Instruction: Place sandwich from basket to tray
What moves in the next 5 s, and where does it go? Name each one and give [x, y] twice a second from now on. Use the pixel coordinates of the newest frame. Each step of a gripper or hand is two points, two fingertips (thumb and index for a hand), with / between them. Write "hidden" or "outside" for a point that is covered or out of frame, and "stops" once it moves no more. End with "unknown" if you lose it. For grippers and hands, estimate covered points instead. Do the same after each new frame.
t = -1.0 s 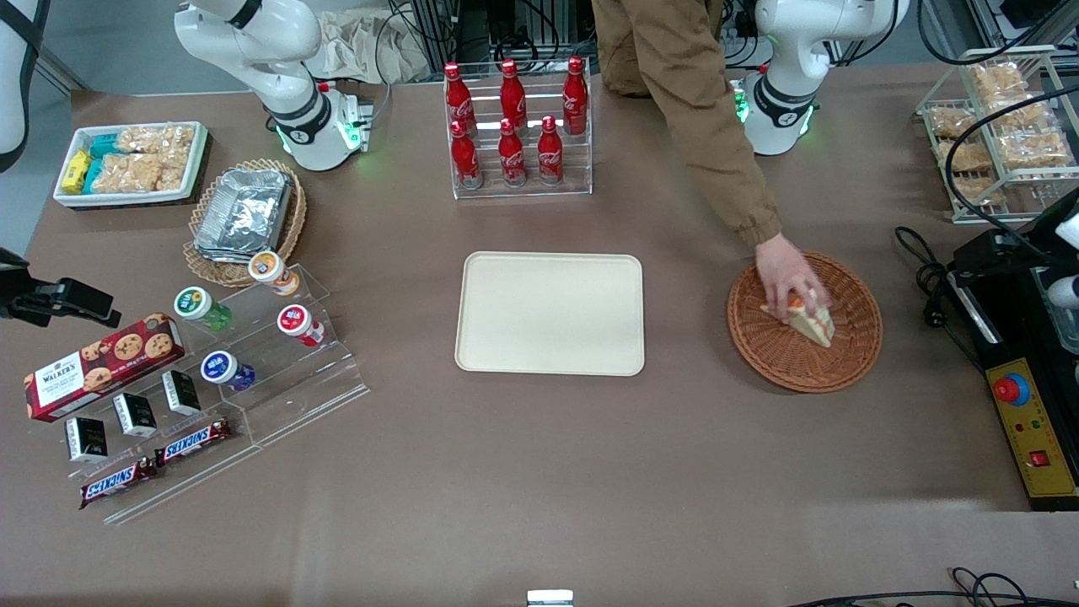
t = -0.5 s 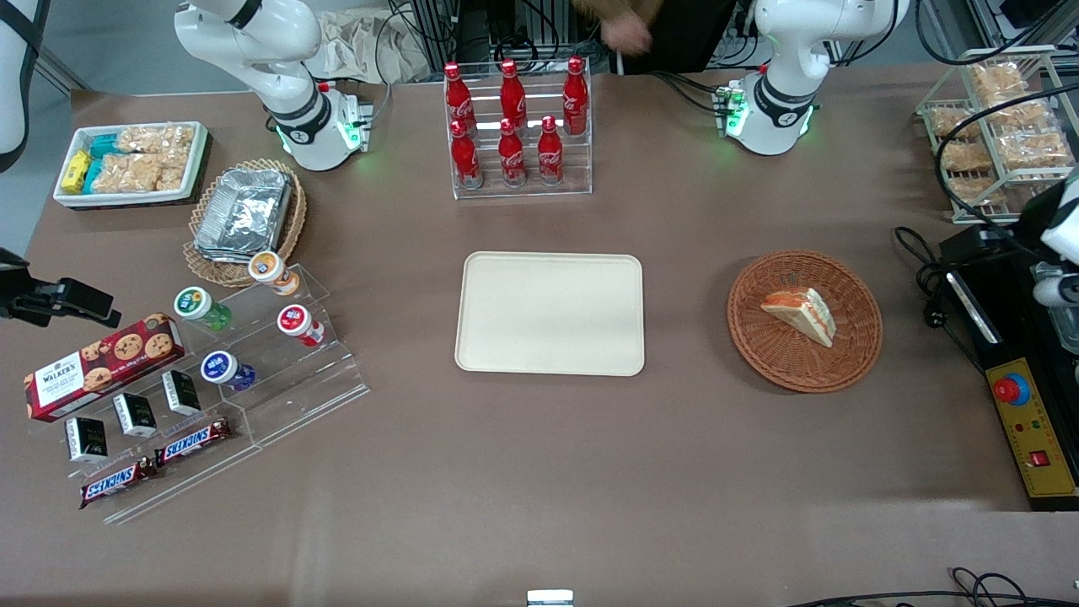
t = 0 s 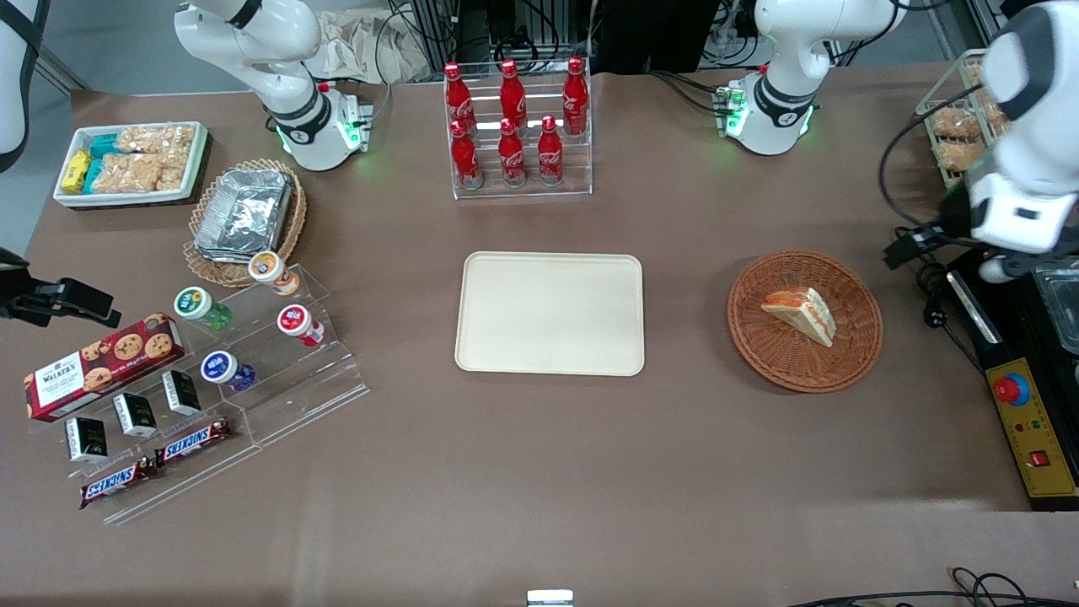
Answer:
wrapped triangular sandwich: [804, 314] [804, 314] [807, 314] [809, 314] [831, 311] [880, 282] [919, 256] hidden hidden hidden [620, 336]
right gripper: [890, 263]/[887, 251] [814, 311]/[811, 297] [806, 313]/[809, 298] [803, 312]/[812, 295] [829, 310]/[836, 292] [879, 278]/[885, 258] [870, 258]/[880, 241] [747, 294]/[768, 285] [624, 330]/[657, 328] [651, 345]/[684, 344] [717, 354]/[748, 353]
human hand: outside outside outside outside outside [520, 18]/[521, 25] [566, 30]/[560, 38] [569, 42]/[571, 49] [572, 55]/[581, 60] [568, 55]/[569, 62] [560, 53]/[552, 62]

